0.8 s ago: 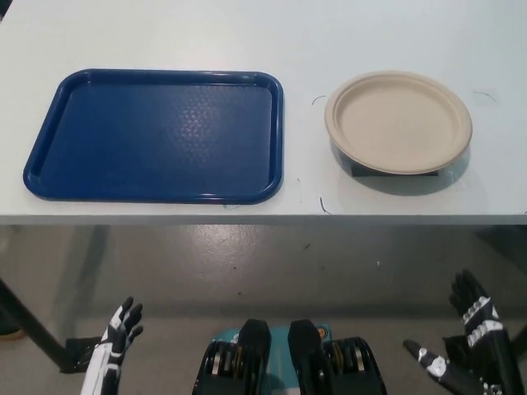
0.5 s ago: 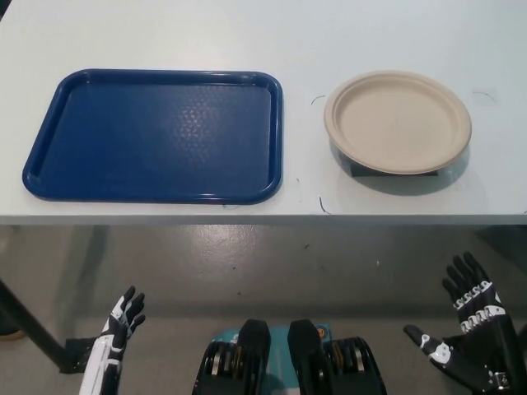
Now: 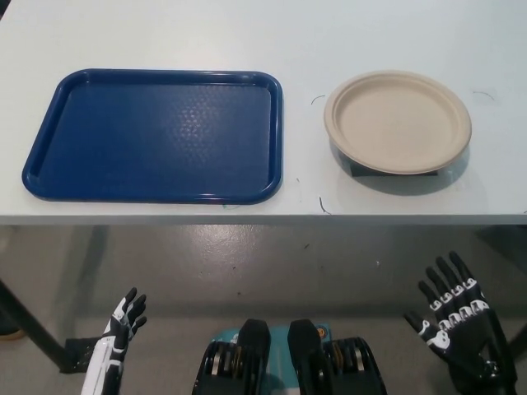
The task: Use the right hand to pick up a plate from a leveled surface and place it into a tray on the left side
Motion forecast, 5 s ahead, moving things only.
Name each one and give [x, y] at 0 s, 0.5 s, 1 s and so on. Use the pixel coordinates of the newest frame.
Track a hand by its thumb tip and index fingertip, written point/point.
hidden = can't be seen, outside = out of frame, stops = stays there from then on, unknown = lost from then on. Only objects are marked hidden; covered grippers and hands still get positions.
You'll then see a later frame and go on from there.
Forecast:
left robot hand: [117, 318]/[135, 289] [118, 320]/[136, 290] [119, 323]/[138, 293] [120, 328]/[140, 299] [121, 332]/[140, 304] [123, 336]/[142, 307] [125, 337]/[145, 308] [126, 337]/[146, 309] [127, 338]/[148, 310] stops
right robot hand: [406, 314]/[452, 253] [441, 268]/[453, 211] [451, 223]/[448, 190] [444, 211]/[438, 198] [448, 200]/[440, 189] [453, 185]/[443, 175] [446, 187]/[436, 182] [450, 177]/[440, 173] [450, 166]/[441, 161] [438, 161]/[432, 158] [417, 147]/[421, 155]

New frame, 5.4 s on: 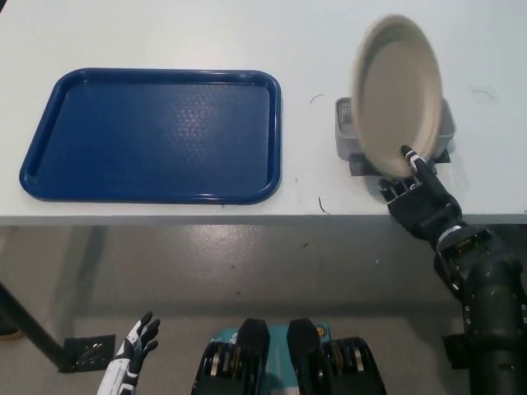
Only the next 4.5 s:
beige paper plate: [397, 96] [382, 113] [360, 59] [265, 48] [208, 73] [186, 96] [200, 114] [200, 114] [192, 117] [196, 116]
left robot hand: [129, 341]/[151, 312] [130, 342]/[152, 314] [133, 345]/[155, 318] [138, 348]/[160, 321] [142, 353]/[165, 326] [145, 359]/[167, 332] [152, 372]/[175, 346] [153, 373]/[175, 347] [158, 348]/[180, 322] [162, 353]/[182, 328]
right robot hand: [404, 147]/[413, 157] [412, 153]/[419, 161] [392, 103]/[395, 113] [302, 80]/[313, 86] [234, 98]/[251, 90] [194, 119]/[216, 95] [266, 151]/[291, 112] [333, 211]/[355, 152] [364, 339]/[390, 275] [356, 387]/[392, 336]

